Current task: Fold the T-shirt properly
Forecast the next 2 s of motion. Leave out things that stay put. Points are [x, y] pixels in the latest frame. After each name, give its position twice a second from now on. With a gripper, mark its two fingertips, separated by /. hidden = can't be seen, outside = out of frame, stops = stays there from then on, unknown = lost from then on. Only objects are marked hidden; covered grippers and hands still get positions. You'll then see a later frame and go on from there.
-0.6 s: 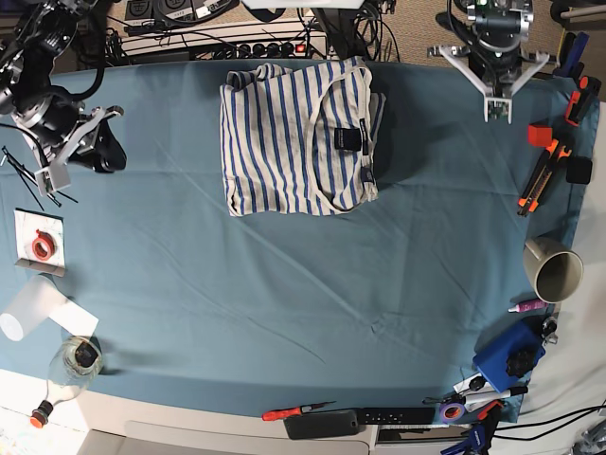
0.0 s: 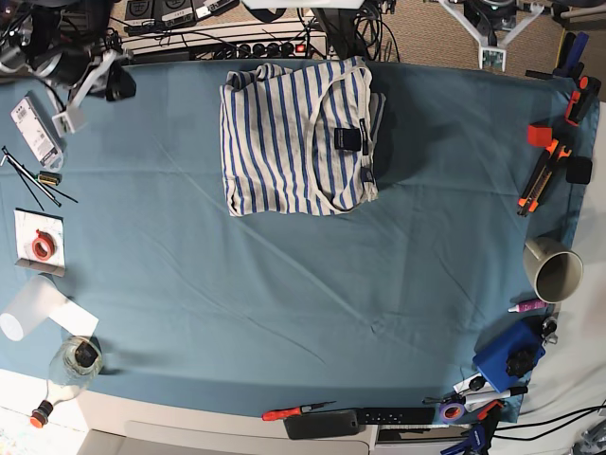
robot's left gripper: [486, 31]/[484, 31] outside outside outside outside
robot's right gripper: [134, 80]/[126, 83] [147, 15]/[139, 18] outside outside outside/[202, 0]

